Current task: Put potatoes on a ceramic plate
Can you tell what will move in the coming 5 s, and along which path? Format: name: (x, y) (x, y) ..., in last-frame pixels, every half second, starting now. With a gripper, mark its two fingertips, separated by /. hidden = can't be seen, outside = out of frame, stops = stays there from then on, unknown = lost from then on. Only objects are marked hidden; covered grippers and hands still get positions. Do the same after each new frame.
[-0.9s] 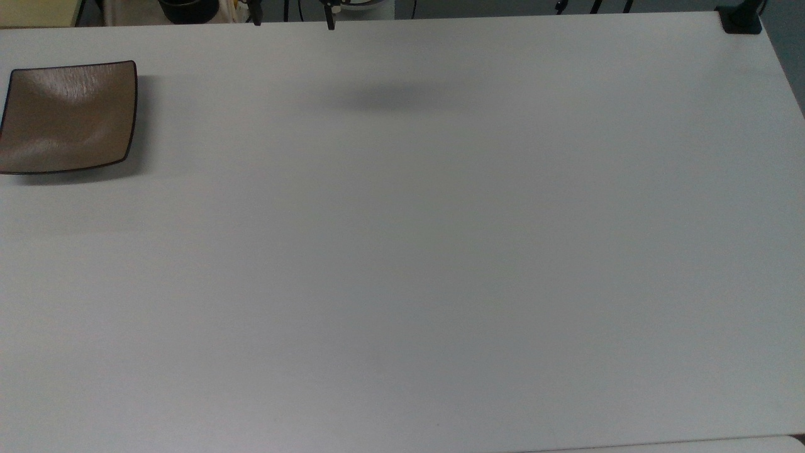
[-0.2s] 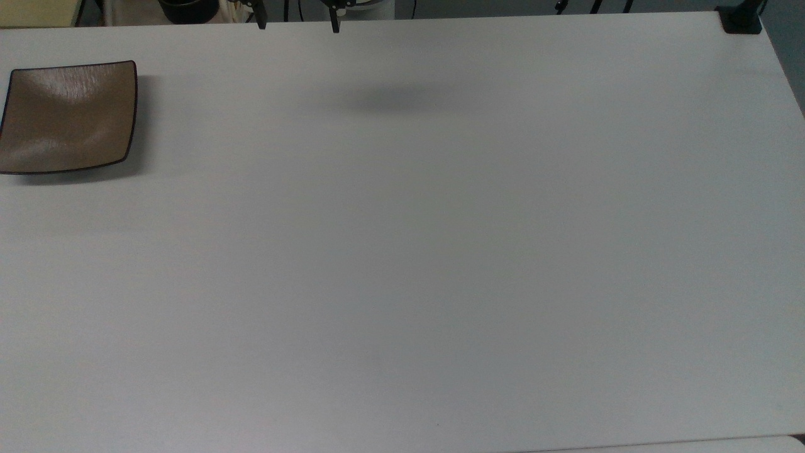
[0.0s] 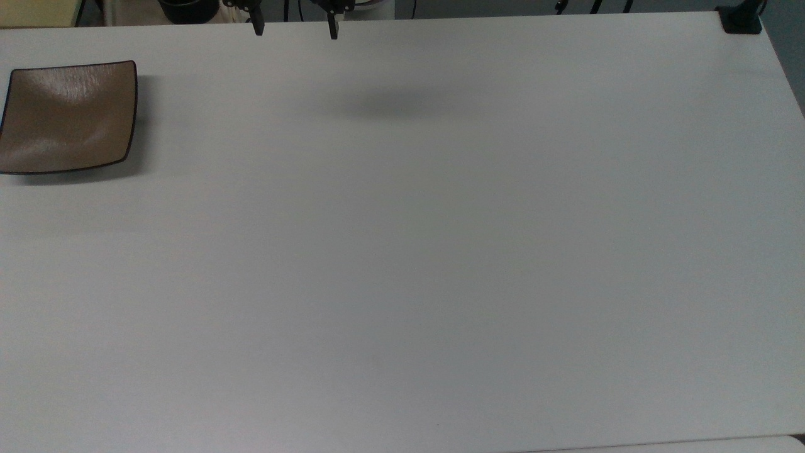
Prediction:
gripper: (263, 31)/(331, 35) (220, 33)/(289, 42) (102, 73)/(168, 93) (6, 101)/(70, 124) outside/(14, 110) outside outside outside outside outside outside

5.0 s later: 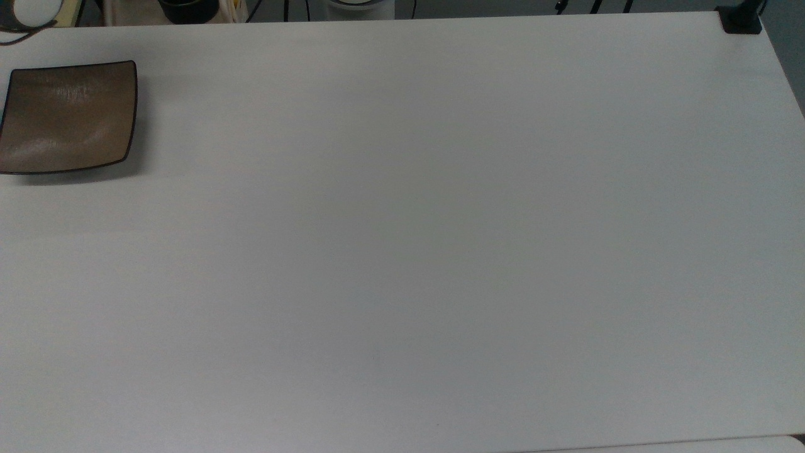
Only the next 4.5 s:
yellow potato: hidden (5, 102) (53, 115) (70, 123) (71, 119) (82, 112) stops
gripper: outside outside/(19, 89) outside/(44, 85) (1, 85)/(65, 82) (68, 71)/(130, 69) (159, 61)/(222, 55) (227, 34)/(294, 29) (279, 13)/(347, 12) (307, 39)/(372, 42) (294, 40)/(360, 46)

